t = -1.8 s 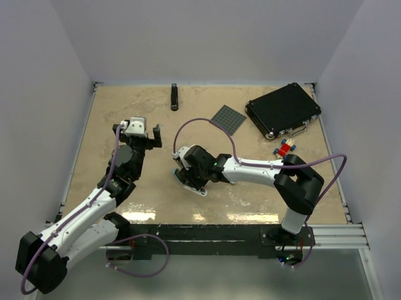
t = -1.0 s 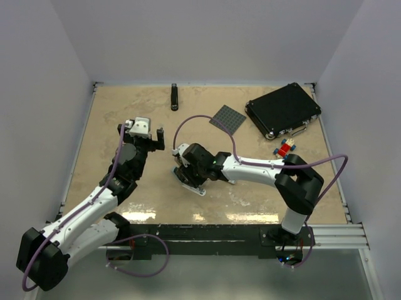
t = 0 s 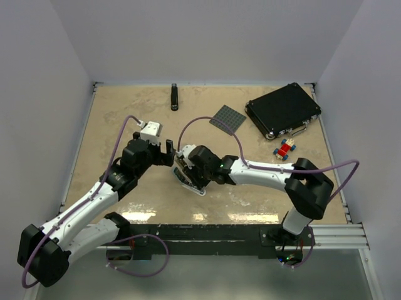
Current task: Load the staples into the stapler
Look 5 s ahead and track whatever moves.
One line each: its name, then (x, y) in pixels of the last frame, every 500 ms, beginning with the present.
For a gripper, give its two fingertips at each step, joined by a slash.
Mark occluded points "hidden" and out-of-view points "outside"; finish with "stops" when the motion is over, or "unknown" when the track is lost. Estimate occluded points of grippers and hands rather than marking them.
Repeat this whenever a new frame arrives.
robot's left gripper: (154, 145)/(175, 150) (162, 156)/(181, 163) (163, 161)/(182, 166) (162, 164)/(179, 168) (166, 166)/(175, 168) (174, 170)/(179, 172) (173, 170)/(185, 176) (168, 168)/(183, 174) (152, 158)/(171, 160) (133, 148)/(155, 149) (122, 145)/(146, 144)
robot's right gripper: (194, 183)/(198, 178) (202, 191)/(206, 185) (202, 194)/(206, 189) (196, 189)/(197, 187) (192, 187)/(193, 186) (191, 187)/(192, 185) (188, 186)/(190, 184) (187, 185)/(188, 183) (186, 187)/(192, 179) (184, 180)/(192, 169) (187, 184)/(193, 176)

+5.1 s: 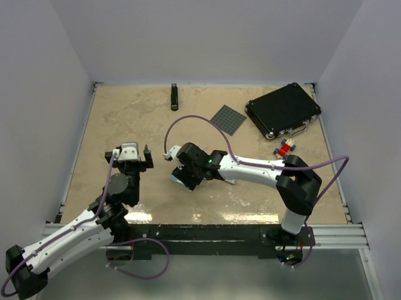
light blue stapler: (181, 182) (181, 182) (181, 182) hidden (154, 167) (154, 167) (154, 167) (154, 167) hidden hidden hidden
robot's left gripper: (122, 145)/(146, 144) (122, 145)/(146, 144) (121, 145)/(145, 144) (120, 145)/(144, 144) (112, 145)/(137, 141) (115, 142)/(139, 138) (134, 136)/(157, 136) (161, 144)/(181, 149) (164, 144)/(184, 150) stops
robot's right gripper: (186, 185)/(192, 177) (187, 187)/(191, 180) (189, 187)/(191, 183) (178, 181)/(181, 177) (155, 170)/(162, 163) (164, 156)/(175, 145) (211, 161)/(224, 156) (226, 172)/(235, 172) (227, 172)/(231, 173) stops

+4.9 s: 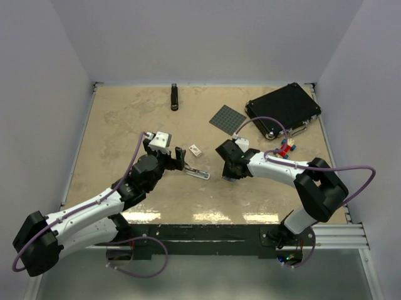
robot's left gripper: (165, 144)/(185, 150) (165, 144)/(185, 149) (165, 144)/(185, 149) (165, 144)/(185, 149) (165, 144)/(185, 149) (165, 144)/(185, 149) (164, 143)/(184, 149) (164, 143)/(184, 148) (163, 142)/(183, 147) (145, 139)/(165, 140) (129, 139)/(151, 139)
robot's right gripper: (227, 174)/(230, 175) (229, 175)/(232, 175) (227, 175)/(231, 176) (228, 175)/(232, 175) (227, 175)/(231, 176) (228, 175)/(231, 176) (229, 177)/(232, 177) (229, 178)/(231, 178) (226, 163)/(228, 162) (203, 156)/(204, 155) (195, 165)/(195, 164)

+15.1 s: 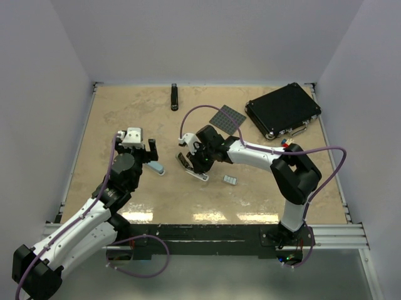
robot's left gripper: (131, 138)/(153, 139) (131, 138)/(153, 139) (131, 138)/(153, 139) (131, 138)/(153, 139) (132, 138)/(154, 140) (134, 138)/(156, 140) (155, 144)/(174, 150) (168, 149)/(185, 155) (173, 152)/(188, 159) (180, 155)/(185, 157) (188, 161)/(192, 164)
robot's right gripper: (195, 171)/(196, 169) (196, 171)/(196, 169) (196, 172)/(198, 168) (194, 169)/(200, 163) (194, 169)/(200, 163) (198, 172)/(204, 167) (201, 174)/(207, 168) (201, 178)/(206, 173) (200, 176)/(203, 173) stops

